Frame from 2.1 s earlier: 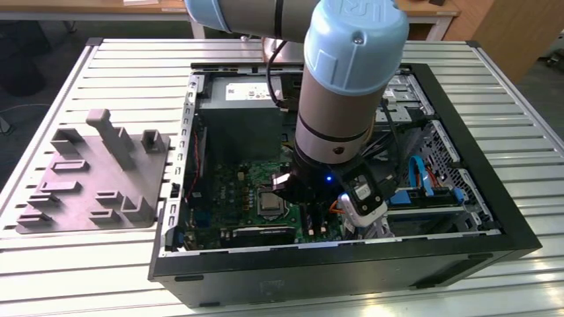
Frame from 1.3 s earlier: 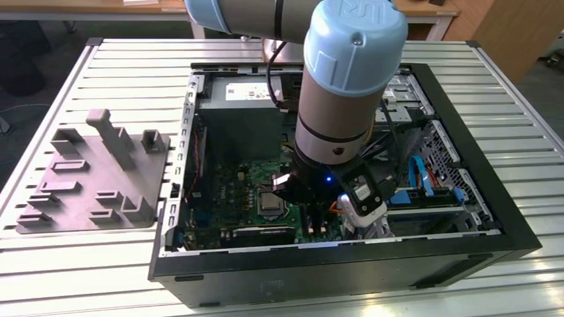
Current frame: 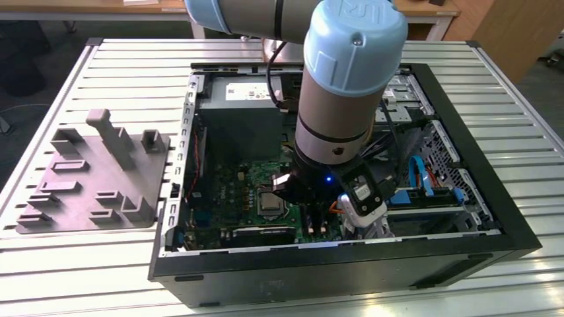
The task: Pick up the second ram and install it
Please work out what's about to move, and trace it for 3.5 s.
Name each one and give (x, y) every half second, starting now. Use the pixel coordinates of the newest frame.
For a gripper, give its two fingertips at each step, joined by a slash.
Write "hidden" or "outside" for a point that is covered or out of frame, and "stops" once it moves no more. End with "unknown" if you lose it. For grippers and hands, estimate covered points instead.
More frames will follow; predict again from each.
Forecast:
gripper: (313, 215)/(313, 215) (313, 213)/(313, 213) (314, 209)/(314, 209) (315, 206)/(315, 206) (315, 201)/(315, 201) (314, 194)/(314, 194) (315, 189)/(315, 189) (315, 188)/(315, 188)

